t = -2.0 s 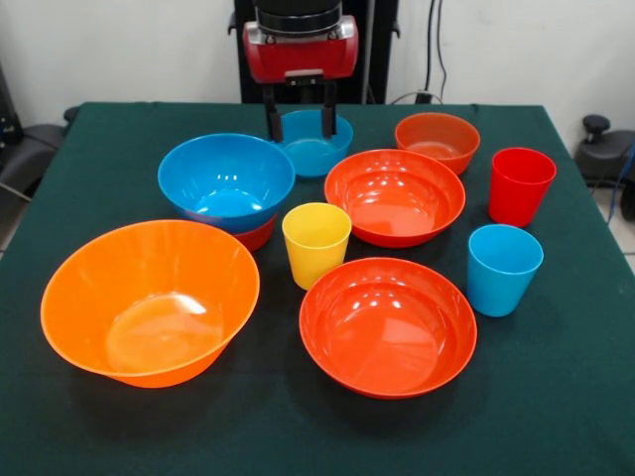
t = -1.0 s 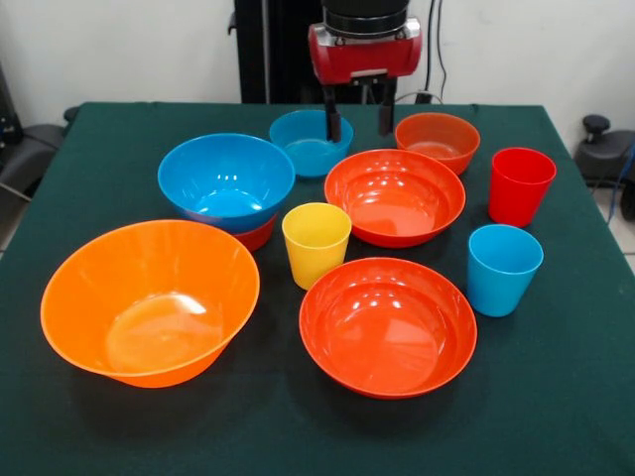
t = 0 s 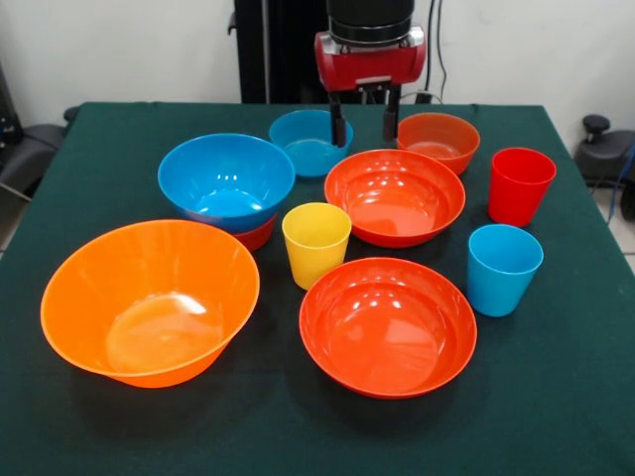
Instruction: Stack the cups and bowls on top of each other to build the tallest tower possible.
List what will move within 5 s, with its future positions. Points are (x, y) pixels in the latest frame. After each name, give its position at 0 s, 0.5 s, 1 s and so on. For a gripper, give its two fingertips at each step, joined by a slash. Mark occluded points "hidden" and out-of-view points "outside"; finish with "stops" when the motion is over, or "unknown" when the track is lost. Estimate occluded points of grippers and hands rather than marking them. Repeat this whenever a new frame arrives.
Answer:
gripper: (388, 140)/(351, 144) (387, 140)/(350, 144) (387, 136)/(349, 140) (389, 126)/(351, 129) (417, 108)/(380, 109) (422, 105)/(385, 104) (388, 110)/(351, 108) (372, 110)/(335, 107) (367, 108)/(329, 106) (346, 121)/(305, 118) (338, 198)/(294, 195)

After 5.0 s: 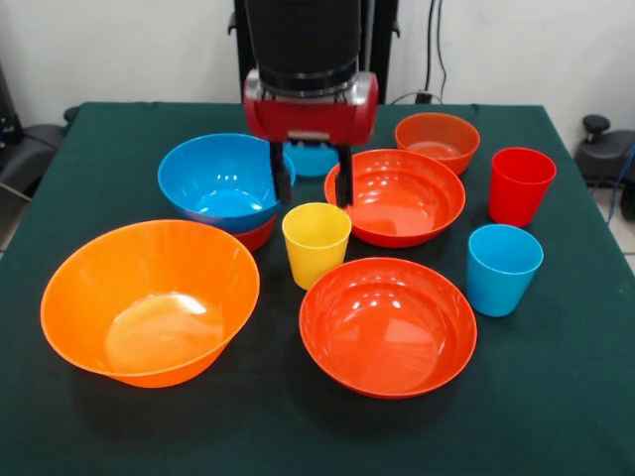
gripper: (339, 213)/(295, 210) (368, 297)/(321, 294) (379, 313)/(332, 310) (361, 297)/(313, 294) (308, 283)/(258, 278) (239, 280)/(193, 273) (207, 284)/(166, 277) (237, 288)/(197, 283) (265, 290)/(222, 287) (289, 296)/(246, 294) (296, 307)/(254, 304)

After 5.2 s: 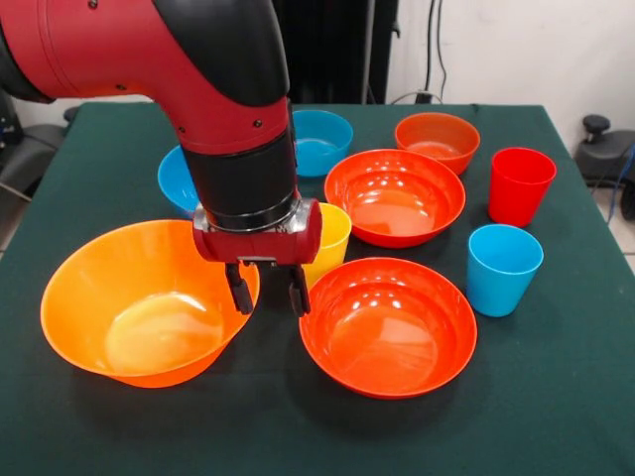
gripper: (300, 320)/(259, 318) (306, 323)/(265, 321) (308, 324)/(268, 322) (304, 323)/(263, 322) (283, 318)/(242, 316) (238, 305)/(197, 302) (243, 303)/(202, 300) (252, 301)/(211, 298) (262, 296)/(221, 294) (265, 296)/(226, 294) (247, 297)/(234, 296)

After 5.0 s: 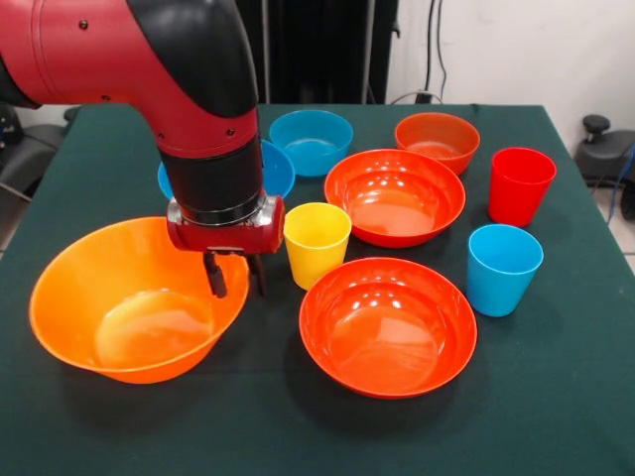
large orange bowl: (140, 299) (128, 299) (126, 299) (150, 305) (181, 298) (188, 276) (182, 232) (181, 174) (200, 128) (218, 110) (225, 110)
gripper: (259, 298)/(224, 296) (236, 295)/(231, 295) (234, 293)/(228, 293) (241, 279)/(240, 279) (262, 259)/(262, 259) (271, 241)/(271, 241) (265, 191)/(265, 191) (266, 118)/(266, 118) (289, 68)/(289, 68) (305, 63)/(305, 63) (308, 65)/(308, 65)

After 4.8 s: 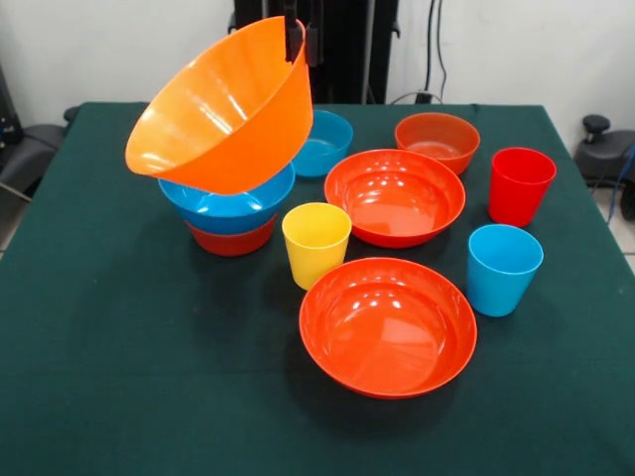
large orange bowl: (224, 109) (225, 111) (224, 113) (211, 127) (221, 147) (224, 152) stops
gripper: (307, 63)/(307, 63) (307, 67)/(307, 67) (301, 72)/(301, 72) (282, 88)/(282, 88) (300, 99)/(259, 97) (289, 97)/(249, 93) (292, 91)/(251, 87) (379, 76)/(336, 74) (431, 90)/(387, 90) (438, 124)/(394, 124) (444, 152)/(400, 152)

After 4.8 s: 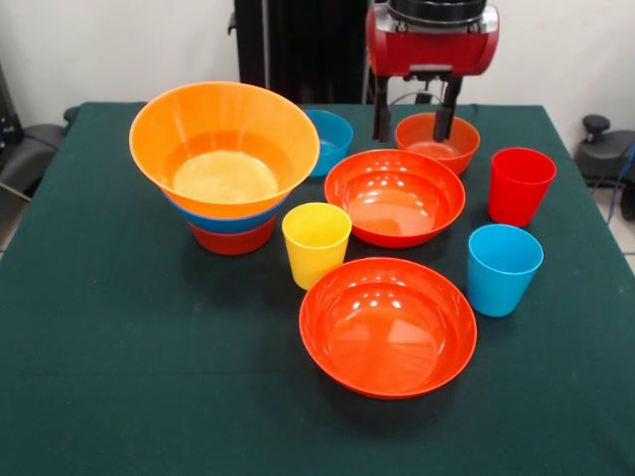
gripper: (437, 143)/(393, 143) (455, 153)/(411, 153) (461, 149)/(417, 149) (494, 146)/(448, 146) (534, 157)/(484, 158) (526, 190)/(478, 191) (510, 206)/(463, 206) (508, 207)/(461, 207) (503, 232)/(457, 231) (504, 240)/(461, 240) (523, 248)/(480, 248)

